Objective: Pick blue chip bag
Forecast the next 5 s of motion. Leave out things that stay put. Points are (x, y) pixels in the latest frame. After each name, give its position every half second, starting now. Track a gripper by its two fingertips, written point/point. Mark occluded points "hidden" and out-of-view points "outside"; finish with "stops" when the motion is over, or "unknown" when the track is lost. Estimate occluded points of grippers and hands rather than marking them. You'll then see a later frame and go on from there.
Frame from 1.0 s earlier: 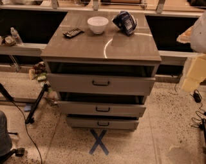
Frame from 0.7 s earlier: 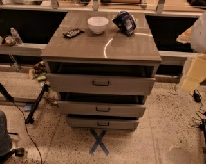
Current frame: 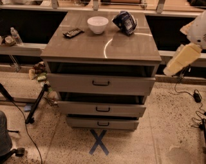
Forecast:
robot gripper: (167, 73)/(169, 65) (156, 62)/(159, 56) (152, 55)/(156, 49) (149, 49)/(153, 44) (140, 43)/(144, 37) (130, 32)/(134, 27) (126, 29)/(130, 24) (122, 28)/(126, 22) (119, 27)/(123, 21) (116, 27)/(120, 21) (114, 29)/(119, 22)

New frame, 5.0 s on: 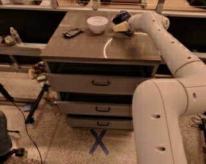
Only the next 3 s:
blue chip bag: (124, 23) (123, 23) (122, 22) (122, 20) (126, 13) (127, 10) (126, 8)
robot gripper: (114, 29)/(119, 22) (118, 27)/(120, 23) (120, 25)/(121, 23) (121, 22)/(122, 21) (124, 17)/(124, 15) (124, 14)/(125, 12) (123, 10)/(123, 8)

